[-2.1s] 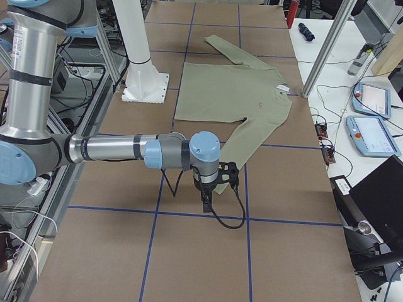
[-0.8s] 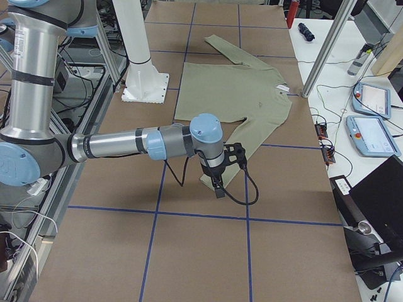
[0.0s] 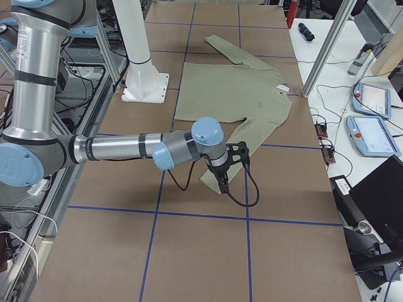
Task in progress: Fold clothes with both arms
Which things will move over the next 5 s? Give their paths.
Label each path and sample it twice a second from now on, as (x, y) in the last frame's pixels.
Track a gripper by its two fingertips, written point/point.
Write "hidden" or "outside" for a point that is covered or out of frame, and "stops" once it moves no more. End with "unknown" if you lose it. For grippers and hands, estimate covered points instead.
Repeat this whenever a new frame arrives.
robot's right gripper: (224, 169)/(227, 189) (227, 173)/(227, 192) (223, 176)/(223, 192) (220, 180)/(220, 193) (220, 182)/(220, 194) (223, 182)/(222, 195) (222, 183)/(222, 195) (222, 183)/(222, 195) (222, 185)/(222, 192) (224, 179)/(224, 179) (230, 155)/(230, 155)

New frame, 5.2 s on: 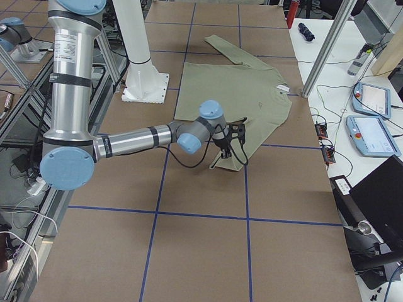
olive green long-sleeve shirt: (235, 98) (234, 95) (234, 92) stops
robot's left gripper: outside outside outside outside outside outside outside (236, 6)/(229, 11) (223, 18)/(216, 23) (214, 32)/(207, 37) (210, 37)/(203, 42)
robot's right gripper: (235, 141)/(235, 141) (254, 94)/(254, 94) (264, 60)/(264, 60) (254, 59)/(254, 59) (251, 57)/(250, 57) (252, 50)/(249, 55) (259, 49)/(255, 58) (267, 64)/(266, 74) (263, 93)/(266, 106) (246, 112)/(250, 128) (242, 115)/(246, 131)

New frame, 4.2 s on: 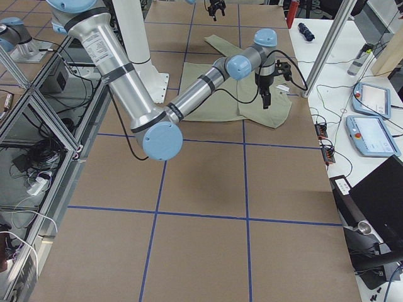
robot's left gripper: (220, 23)/(212, 28) (212, 35)/(204, 40) (210, 38)/(203, 43) (209, 39)/(203, 43) (208, 40)/(204, 43) (208, 40)/(208, 40) (224, 35)/(224, 35) (245, 37)/(245, 37) (261, 48)/(261, 48) (260, 66)/(260, 66) (247, 84)/(247, 84)
robot's right gripper: (256, 103)/(260, 118) (243, 114)/(247, 130) (242, 115)/(246, 131) (242, 116)/(247, 131) (242, 115)/(246, 131) (242, 117)/(246, 132) (238, 126)/(241, 142) stops

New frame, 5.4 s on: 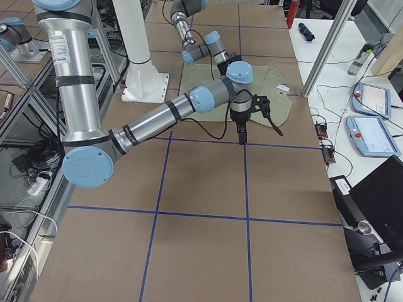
robot's left gripper: (237, 93)/(237, 93) (238, 90)/(231, 94) (246, 74)/(239, 78) (252, 49)/(244, 53) (251, 40)/(243, 44) stops
robot's right gripper: (239, 127)/(242, 143) (241, 125)/(244, 141) (248, 105)/(251, 120) (248, 91)/(251, 102) (247, 88)/(249, 96) (243, 90)/(245, 96) (242, 96)/(243, 100) (242, 98)/(243, 101) (242, 100)/(242, 100) (245, 102)/(245, 102) (249, 110)/(249, 110)

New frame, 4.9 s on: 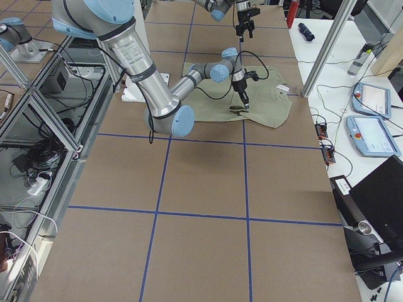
robot's left gripper: (250, 40)/(241, 44) (250, 40)/(241, 43) (245, 40)/(238, 43) (220, 46)/(218, 48) (197, 56)/(197, 58) (188, 62)/(188, 66) (187, 64)/(187, 67) (187, 66)/(186, 67) (186, 65)/(186, 65) stops
robot's right gripper: (248, 109)/(248, 109) (250, 109)/(251, 110) (241, 97)/(242, 106) (214, 94)/(210, 107) (194, 93)/(189, 106) (192, 94)/(187, 108) (192, 94)/(187, 108) (192, 95)/(187, 108) (188, 102)/(182, 113) (179, 109)/(174, 118) (179, 112)/(174, 121)

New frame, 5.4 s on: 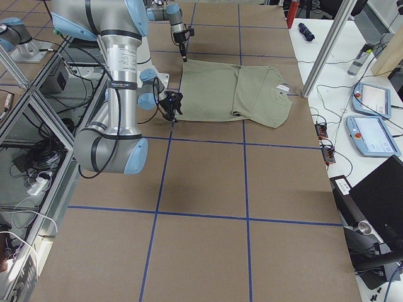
olive green long-sleeve shirt: (232, 94) (232, 94) (232, 94) (230, 93) (225, 90) (221, 88) (223, 89) (225, 90) (227, 91) stops
robot's left gripper: (185, 63)/(185, 63) (185, 63)/(185, 63) (185, 63)/(185, 63) (185, 63)/(185, 63) (185, 61)/(185, 61) (176, 43)/(176, 43) (178, 30)/(178, 30) (209, 37)/(209, 37) (234, 41)/(234, 41) (244, 53)/(244, 54) (246, 58)/(246, 59)
robot's right gripper: (182, 115)/(177, 122) (182, 116)/(178, 122) (181, 115)/(178, 121) (181, 116)/(181, 116) (182, 115)/(182, 116) (173, 96)/(172, 96) (176, 81)/(176, 81) (206, 82)/(206, 83) (234, 90)/(233, 90) (254, 101)/(254, 101) (260, 107)/(260, 107)

